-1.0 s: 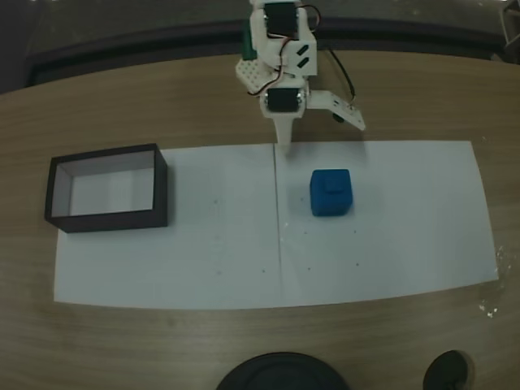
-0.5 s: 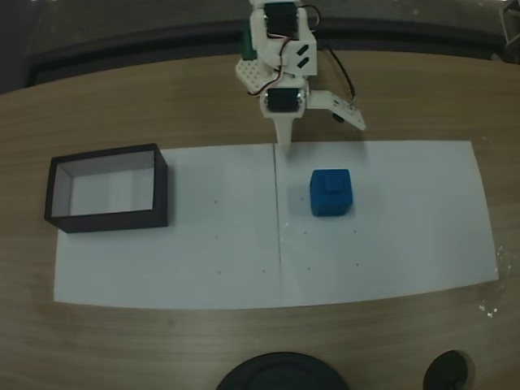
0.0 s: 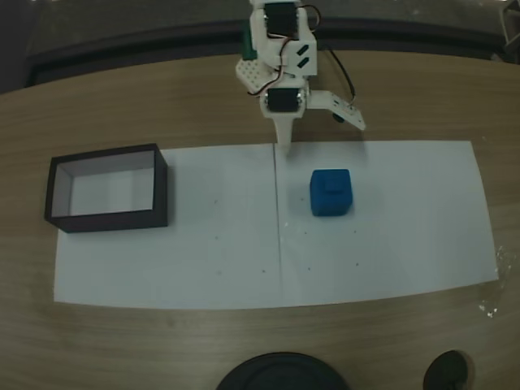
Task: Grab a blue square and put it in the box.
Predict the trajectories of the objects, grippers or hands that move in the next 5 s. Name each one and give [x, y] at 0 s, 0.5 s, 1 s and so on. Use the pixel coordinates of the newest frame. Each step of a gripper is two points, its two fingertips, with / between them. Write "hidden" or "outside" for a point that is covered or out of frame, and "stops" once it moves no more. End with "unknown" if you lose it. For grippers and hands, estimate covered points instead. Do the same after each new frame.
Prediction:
blue cube: [331, 193] [331, 193] [331, 193] [331, 193] [331, 193] [328, 191] [292, 204] [136, 179] [80, 181] [86, 190] [88, 192]
white robot gripper: [285, 154]/[285, 148] [285, 154]/[285, 148] [314, 142]/[325, 140] [338, 173]/[339, 161] [346, 198]/[340, 176] [340, 206]/[333, 182] [295, 220]/[294, 203] [125, 189]/[133, 176] [58, 189]/[76, 173] [92, 178]/[109, 166] [127, 158]/[137, 154]

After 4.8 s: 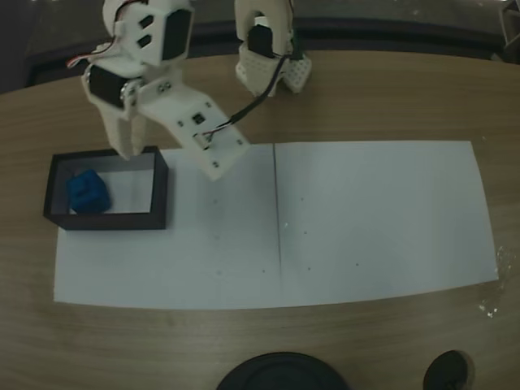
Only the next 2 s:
white robot gripper: [127, 158]/[137, 154] outside outside outside [273, 154]/[273, 148]

